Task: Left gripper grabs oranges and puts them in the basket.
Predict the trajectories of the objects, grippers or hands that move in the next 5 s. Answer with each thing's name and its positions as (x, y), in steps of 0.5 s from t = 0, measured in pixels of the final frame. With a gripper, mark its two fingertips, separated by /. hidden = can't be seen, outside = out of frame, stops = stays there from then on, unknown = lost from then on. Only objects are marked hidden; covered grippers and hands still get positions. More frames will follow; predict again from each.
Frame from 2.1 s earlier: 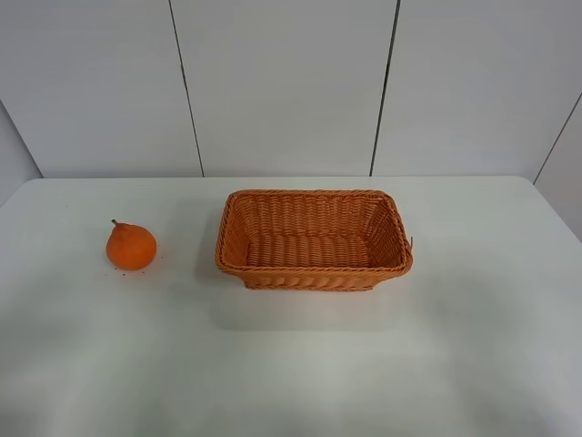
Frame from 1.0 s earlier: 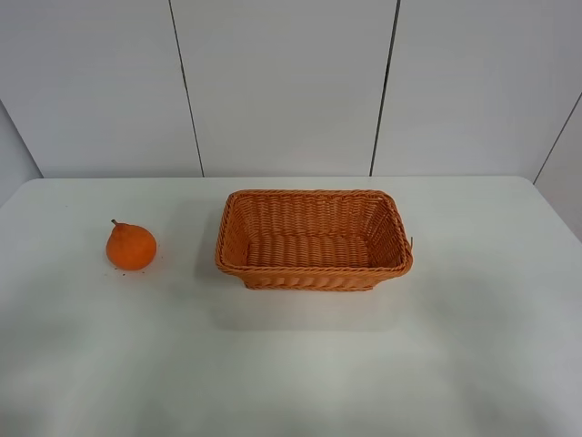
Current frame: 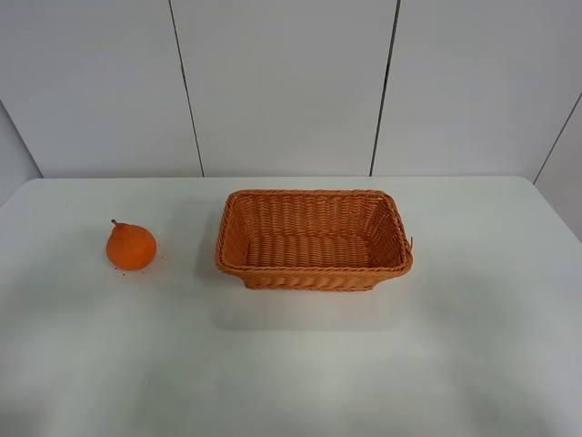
orange with stem: (131, 247) (131, 247) (131, 247) (131, 247) (131, 247) (130, 247) (129, 246) (165, 231) (217, 208) (267, 191) (303, 211)
black robot gripper: outside (94, 249)/(91, 237) (134, 233)/(130, 220) (150, 240)/(145, 227) (154, 244)/(148, 231) (148, 246)/(147, 232) (136, 241)/(146, 227) (168, 225)/(181, 211) (220, 203)/(234, 189) (271, 186)/(286, 172) (307, 204)/(324, 197)

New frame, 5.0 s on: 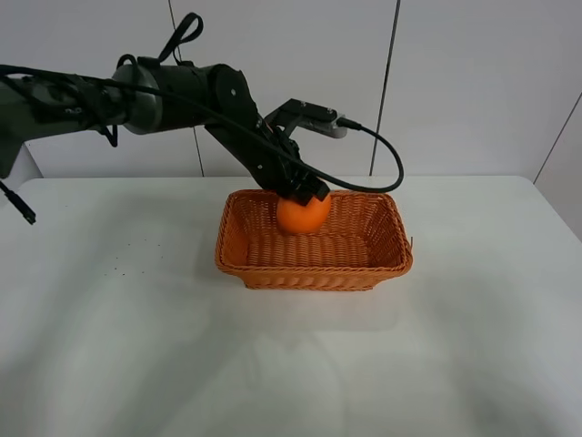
orange with stem: (303, 208) (305, 237) (305, 239) (307, 248) stops
black robot gripper: (306, 202)/(324, 195) (308, 230)/(326, 222) (313, 236)/(326, 224) (320, 239)/(326, 224) (321, 229)/(325, 213) (308, 210)/(311, 194) (248, 166)/(251, 149) (189, 122)/(191, 104) (145, 134)/(146, 117) (101, 149)/(103, 132) (66, 161)/(65, 146)

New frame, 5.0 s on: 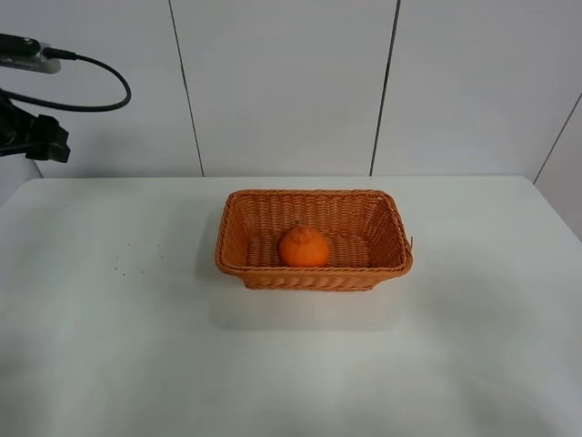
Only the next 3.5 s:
black robot gripper: (66, 161)/(65, 146) (45, 172)/(44, 160) outside outside outside outside outside outside

